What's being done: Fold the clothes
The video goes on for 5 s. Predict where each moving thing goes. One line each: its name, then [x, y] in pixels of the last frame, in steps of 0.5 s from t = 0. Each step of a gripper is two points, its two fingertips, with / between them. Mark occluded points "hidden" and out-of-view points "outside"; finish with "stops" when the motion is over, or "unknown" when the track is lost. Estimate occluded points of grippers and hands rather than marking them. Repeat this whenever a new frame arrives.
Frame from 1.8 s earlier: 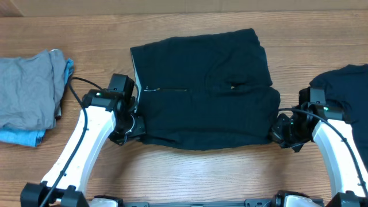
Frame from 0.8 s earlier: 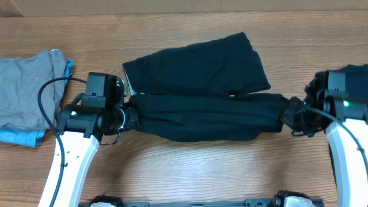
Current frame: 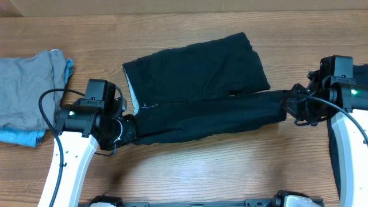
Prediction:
black shorts: [204, 91] [201, 103] stops
robot's left gripper: [133, 137]/[133, 137] [128, 141]/[134, 139] [152, 177]/[159, 173] [153, 171]/[162, 169] [155, 168]/[165, 166] [158, 170]/[169, 167] [160, 170]/[170, 167] [167, 175]/[170, 174] [165, 178]/[166, 178] [168, 166]/[168, 166] [132, 141]/[132, 141]
robot's right gripper: [285, 107]/[285, 107] [286, 107]/[286, 107] [286, 106]/[286, 106] [286, 106]/[286, 106] [286, 106]/[286, 106] [286, 107]/[287, 107] [286, 106]/[287, 107] [286, 106]/[287, 107] [286, 106]/[287, 106] [288, 106]/[288, 106] [290, 113]/[290, 113]

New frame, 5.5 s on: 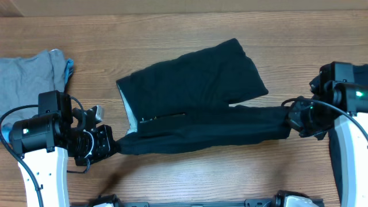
black shorts: [201, 103] [199, 99] [190, 92] [194, 90] [195, 90] stops
robot's left gripper: [118, 148]/[118, 148] [113, 117]/[113, 117] [104, 88]/[104, 88] [107, 85]/[109, 84] [113, 72]/[116, 71] [141, 83]/[141, 83] [123, 82]/[123, 82] [132, 66]/[133, 66] [137, 79]/[137, 79] [134, 90]/[134, 90] [143, 120]/[143, 120]
robot's right gripper: [290, 124]/[290, 124] [278, 92]/[278, 92] [264, 59]/[264, 59] [253, 56]/[253, 56] [242, 45]/[251, 48] [230, 70]/[230, 70] [236, 67]/[236, 67] [236, 49]/[236, 49] [233, 48]/[235, 48] [244, 49]/[255, 50] [247, 68]/[251, 68]

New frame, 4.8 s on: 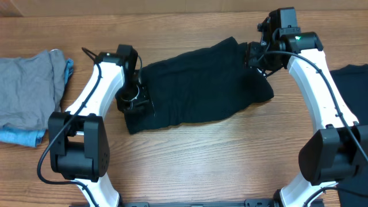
robot's left gripper: [143, 110]/[143, 110] [142, 122]/[144, 122] [130, 113]/[134, 113] [121, 96]/[127, 96] [113, 72]/[139, 72] [127, 76]/[153, 74] [127, 75]/[154, 73] [129, 79]/[155, 77] stops
robot's right gripper: [244, 60]/[256, 62] [246, 80]/[246, 80] [240, 101]/[240, 101] [243, 118]/[243, 118] [241, 76]/[256, 80] [251, 84]/[274, 91] [247, 92]/[264, 97] [237, 91]/[251, 95] [233, 89]/[251, 92] [250, 98]/[272, 108] [238, 98]/[247, 105]

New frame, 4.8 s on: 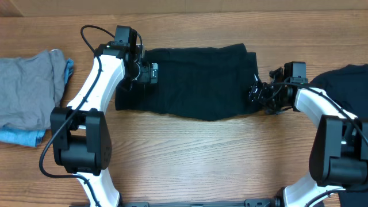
black shorts: [189, 83] [190, 81] [190, 80] [190, 79] [190, 79] [189, 80] [183, 82] [175, 83] [171, 85] stops
robot's left gripper: [130, 82]/[155, 79] [130, 81]/[155, 79] [159, 72]/[159, 72] [174, 76]/[174, 76] [200, 84]/[200, 84] [199, 85]/[199, 85] [192, 69]/[193, 69] [145, 64]/[146, 64] [144, 65]/[147, 64] [141, 66]/[150, 63] [133, 74]/[149, 71]
robot's right gripper: [244, 96]/[259, 105] [242, 97]/[246, 98] [249, 97]/[250, 97] [247, 93]/[248, 93] [246, 93]/[246, 93] [248, 98]/[249, 98] [223, 94]/[223, 93] [189, 86]/[190, 85] [173, 105]/[178, 101] [155, 101]/[174, 84] [215, 61]/[238, 74]

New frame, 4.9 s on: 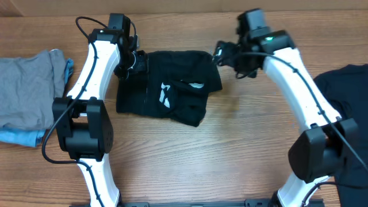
black shorts: [168, 86] [168, 86] [168, 86] [167, 86] [165, 86] [155, 82] stops
robot's left gripper: [133, 74]/[149, 71] [132, 76]/[149, 73] [132, 76]/[149, 73] [131, 76]/[148, 72] [115, 75]/[131, 71] [112, 74]/[127, 69] [110, 72]/[126, 66] [141, 60]/[155, 58] [165, 55]/[181, 62] [166, 66]/[179, 75] [162, 57]/[162, 58]
robot's right gripper: [211, 61]/[236, 70] [204, 79]/[219, 98] [197, 77]/[210, 98] [203, 81]/[208, 89] [191, 63]/[191, 63] [155, 55]/[156, 55] [117, 73]/[138, 60] [215, 48]/[243, 52] [254, 48]/[282, 57] stops

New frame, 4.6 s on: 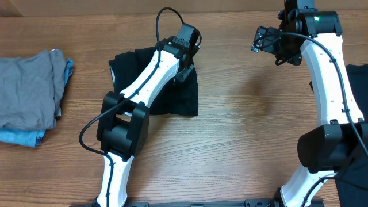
robot's left gripper: [169, 64]/[179, 72] [159, 54]/[159, 54] [122, 48]/[139, 49] [147, 83]/[165, 86] [151, 81]/[159, 83] [137, 90]/[140, 90] [146, 55]/[158, 53] [154, 53]/[167, 52] [149, 52]/[149, 52] [126, 62]/[137, 58] [145, 46]/[145, 46]

